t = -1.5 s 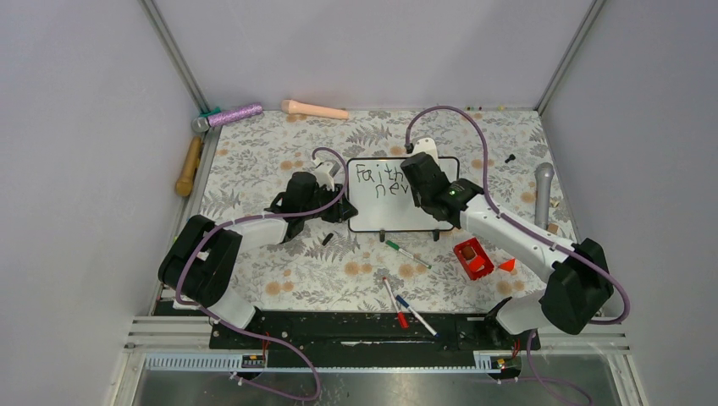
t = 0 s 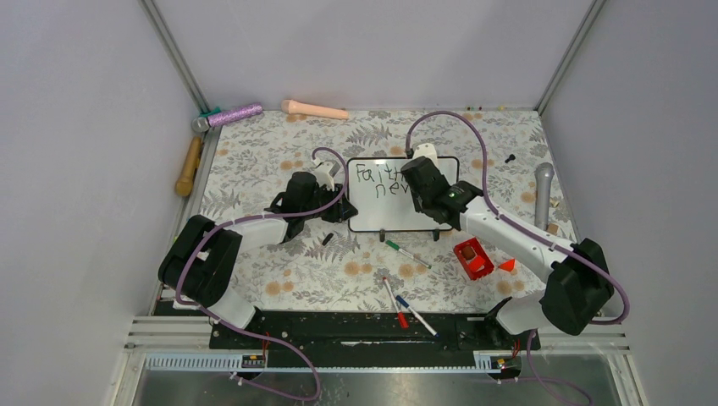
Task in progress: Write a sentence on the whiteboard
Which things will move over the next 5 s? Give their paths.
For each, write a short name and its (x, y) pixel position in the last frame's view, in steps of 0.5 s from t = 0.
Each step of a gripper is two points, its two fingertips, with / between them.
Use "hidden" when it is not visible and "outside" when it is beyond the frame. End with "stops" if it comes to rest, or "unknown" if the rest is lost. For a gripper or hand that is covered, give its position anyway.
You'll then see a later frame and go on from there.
robot's right gripper: (425, 197)/(426, 196) (425, 194)/(427, 193) (429, 190)/(430, 189) (431, 187)/(433, 187) (426, 197)/(428, 197) (402, 208)/(404, 207) (398, 207)/(400, 207) stops

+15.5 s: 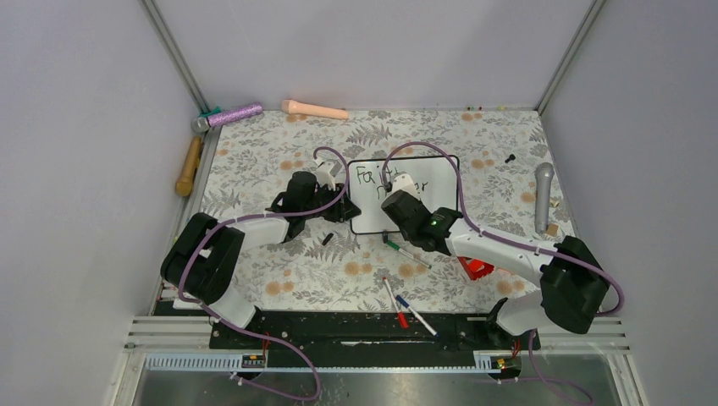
robot's right gripper: (412, 222)/(414, 222) (412, 212)/(413, 211) (409, 207)/(411, 206) (410, 206)/(411, 205) (411, 205)/(413, 204) (413, 205)/(415, 204) (413, 209)/(415, 208) (413, 210)/(414, 210) (413, 215)/(414, 214) (414, 217)/(415, 217) (416, 208)/(417, 208)

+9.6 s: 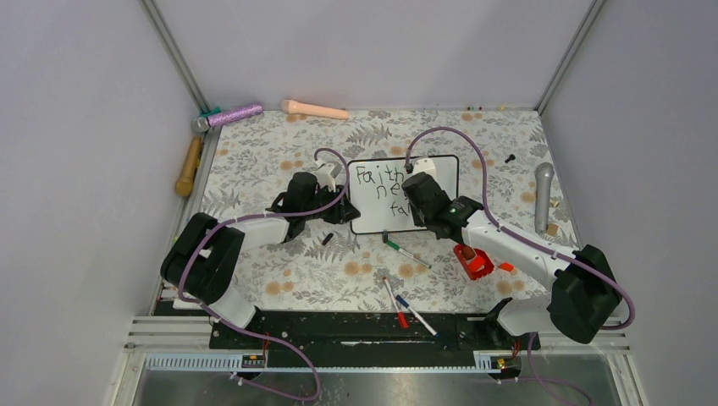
robot's right gripper: (421, 210)/(423, 210) (422, 211)/(424, 211) (423, 212)/(424, 211) (426, 212)/(428, 211) (428, 215)/(430, 214) (425, 217)/(427, 217) (424, 219)/(425, 218) (426, 210)/(428, 210) (431, 213)/(433, 213) stops

